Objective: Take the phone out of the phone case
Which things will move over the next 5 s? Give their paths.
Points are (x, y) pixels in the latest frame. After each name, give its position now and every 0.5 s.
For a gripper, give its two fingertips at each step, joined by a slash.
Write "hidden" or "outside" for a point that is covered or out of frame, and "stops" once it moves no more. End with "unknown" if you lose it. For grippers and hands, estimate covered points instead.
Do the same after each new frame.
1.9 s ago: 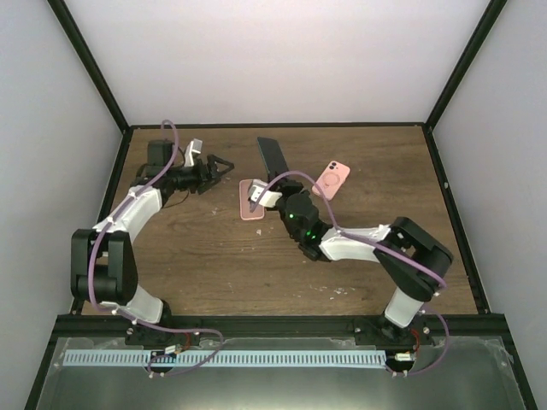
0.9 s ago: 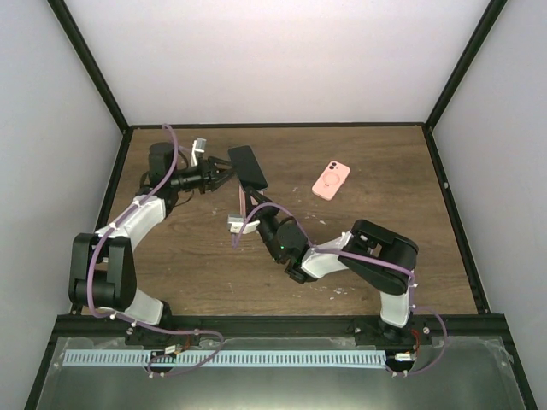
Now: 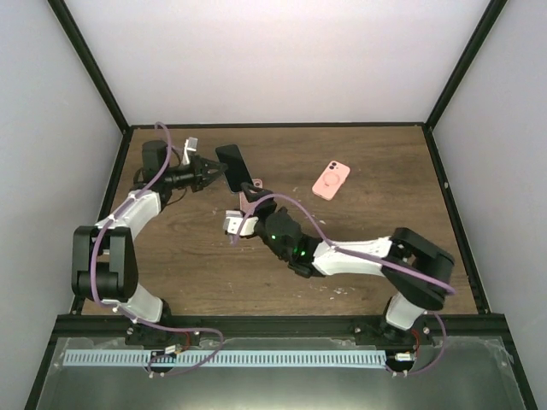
black phone: (234, 168) (235, 166) (251, 167) (254, 170) (270, 180) (284, 198) (283, 192) (277, 195) (272, 198) stops
robot's left gripper: (227, 168)/(227, 167) (226, 167)/(227, 167) (242, 166)/(242, 166) (245, 168)/(246, 169) (199, 132)/(216, 129) (179, 124)/(202, 113) (181, 128)/(204, 114) (183, 134)/(205, 120) (184, 133)/(206, 119) (182, 138)/(204, 124) (174, 149)/(198, 135)
robot's right gripper: (235, 209)/(244, 184) (249, 205)/(264, 174) (260, 181)/(267, 171) (260, 178)/(260, 177) (274, 186)/(275, 186) (288, 204)/(289, 204) (287, 196)/(288, 197) (281, 199)/(282, 200) (273, 200)/(277, 204) (262, 197)/(276, 203) (269, 193)/(293, 194)

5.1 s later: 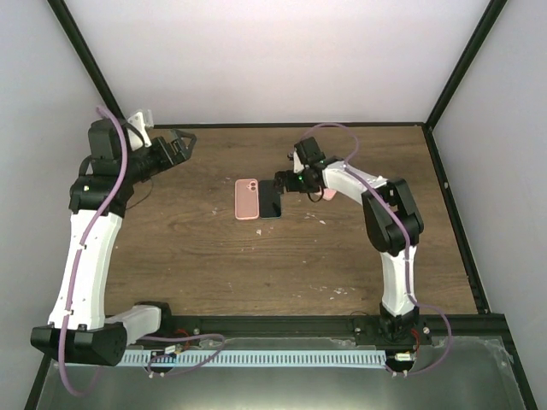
pink phone case with ring: (332, 180) (334, 181) (339, 183) (342, 185) (341, 185) (341, 185) (341, 185) (341, 186) (341, 186) (342, 186) (337, 188)
blue phone with black screen: (332, 180) (334, 181) (339, 183) (342, 185) (341, 185) (341, 185) (341, 185) (341, 186) (341, 186) (342, 186) (337, 188)
robot's left gripper: (169, 150)/(195, 137) (163, 152)/(191, 140) (164, 152)/(192, 141) (163, 154)/(193, 146) (165, 158)/(195, 154) (166, 158)/(196, 154) (168, 159)/(198, 155) (182, 160)/(209, 167) (195, 170)/(218, 186) stops
robot's right gripper: (274, 187)/(300, 187) (281, 184)/(308, 183) (300, 192)/(327, 193) (312, 188)/(339, 180) (323, 184)/(349, 173) (326, 187)/(351, 177) (329, 184)/(348, 176) (324, 175)/(339, 168) (321, 185)/(345, 173) (330, 194)/(354, 183) (332, 192)/(349, 184)

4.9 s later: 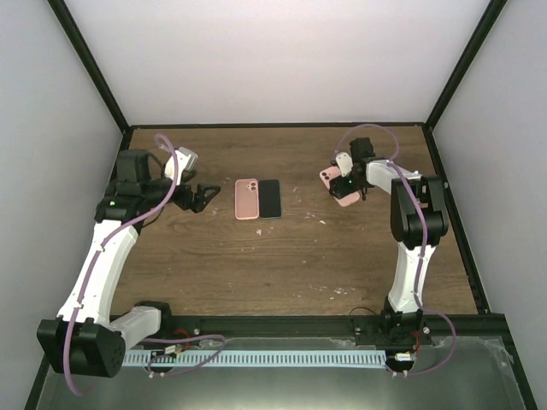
pink phone case with ring: (340, 186) (327, 192) (297, 214) (271, 240) (261, 253) (260, 257) (259, 252) (258, 248) (251, 213) (242, 170) (235, 151)
blue phone with black screen: (340, 186) (327, 192) (297, 214) (271, 240) (261, 253) (260, 257) (259, 252) (258, 248) (251, 213) (242, 170) (235, 151)
robot's left gripper: (197, 173)/(220, 189) (210, 179)/(230, 201) (224, 198)/(236, 225) (235, 221)/(232, 250) (240, 235)/(235, 256) (237, 251)/(236, 253) (238, 245)/(238, 247) (240, 240)/(240, 244) (208, 185)/(222, 213) (209, 170)/(224, 184) (220, 165)/(225, 174)
robot's right gripper: (333, 193)/(350, 184) (326, 200)/(343, 191) (294, 216)/(305, 205) (269, 251)/(273, 241) (262, 259)/(262, 250) (260, 262)/(260, 253) (264, 255)/(263, 240) (268, 249)/(268, 246) (260, 213)/(261, 211) (251, 172)/(251, 169) (247, 158)/(247, 157)

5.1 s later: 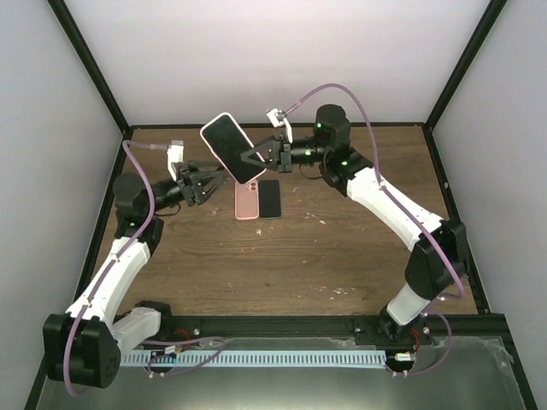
pink phone case with ring: (233, 148) (225, 149) (229, 159) (233, 174) (240, 193) (248, 209) (255, 223) (256, 213) (264, 196) stops
blue phone with black screen: (233, 148) (225, 149) (229, 159) (233, 174) (240, 193) (248, 209) (255, 223) (256, 213) (264, 196) stops
robot's left gripper: (225, 165)/(228, 174) (233, 171)/(234, 176) (237, 176)/(237, 179) (239, 185)/(239, 186) (244, 221)/(244, 222) (251, 242)/(251, 244) (250, 244)/(250, 246) (240, 230)/(243, 245) (233, 216)/(237, 228) (240, 214)/(242, 226) (242, 215)/(244, 223)
robot's right gripper: (242, 158)/(242, 156) (233, 158)/(233, 157) (233, 156)/(233, 155) (239, 166)/(239, 161) (255, 184)/(255, 169) (253, 210)/(251, 200) (252, 218)/(251, 213) (255, 203)/(255, 201) (265, 187)/(264, 185) (266, 190)/(265, 189) (267, 191)/(266, 190)

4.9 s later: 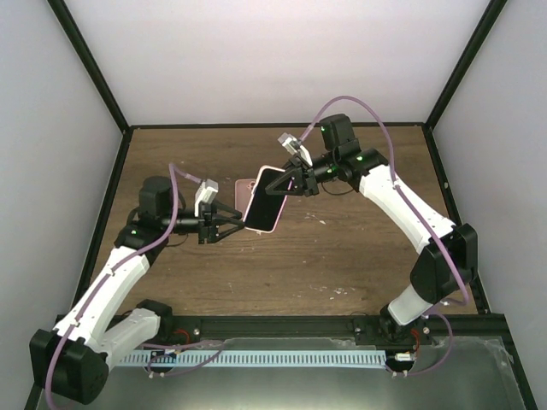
pink phone case with ring: (267, 199) (268, 200) (265, 203) (262, 202) (247, 184) (237, 179) (227, 175) (225, 177) (226, 180) (225, 181) (223, 177)
blue phone with black screen: (267, 199) (268, 200) (265, 203) (262, 202) (247, 184) (237, 179) (227, 175) (225, 177) (226, 180) (225, 181) (223, 177)
robot's left gripper: (242, 216)/(244, 225) (243, 215)/(244, 221) (249, 218)/(250, 221) (251, 218)/(251, 219) (233, 197)/(233, 197) (222, 186)/(222, 186) (218, 189)/(219, 188) (219, 190)/(220, 189) (219, 190)/(220, 189) (220, 192)/(221, 190) (218, 187)/(219, 186)
robot's right gripper: (267, 191)/(266, 189) (268, 192)/(267, 190) (264, 197)/(263, 195) (259, 196)/(258, 194) (260, 177)/(259, 166) (242, 169)/(253, 152) (223, 173)/(237, 151) (213, 196)/(224, 172) (216, 194)/(226, 172) (218, 194)/(226, 176) (220, 187)/(224, 175)

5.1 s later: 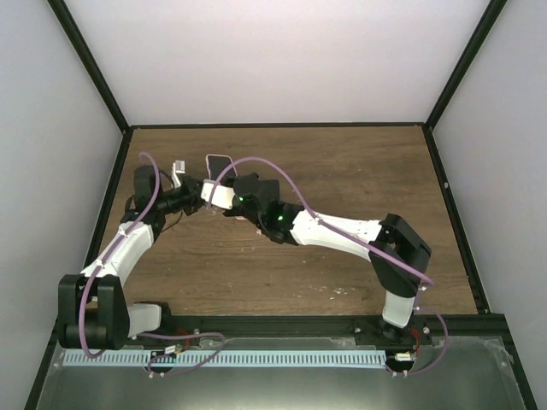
pink phone case with ring: (222, 177) (220, 180) (220, 184) (220, 188) (222, 187) (221, 184) (213, 187) (212, 195) (220, 199) stops
blue phone with black screen: (222, 177) (220, 180) (220, 184) (220, 188) hidden (238, 164) (263, 162) (272, 165) (273, 166) (271, 170) (262, 177)
robot's left gripper: (218, 187)/(219, 185) (217, 187)/(217, 185) (218, 193)/(219, 191) (219, 197)/(220, 196) (219, 200)/(219, 199) (216, 198)/(217, 197) (201, 195)/(202, 194) (203, 206)/(204, 205) (213, 210)/(214, 209) (210, 209)/(219, 205) (190, 203)/(210, 195)
robot's right gripper: (220, 186)/(224, 174) (221, 182)/(221, 179) (222, 188)/(223, 186) (224, 192)/(225, 190) (228, 188)/(229, 186) (239, 171)/(240, 169) (271, 161)/(272, 159) (277, 167)/(278, 165) (277, 168)/(278, 166) (275, 170)/(276, 168) (269, 168)/(271, 166)

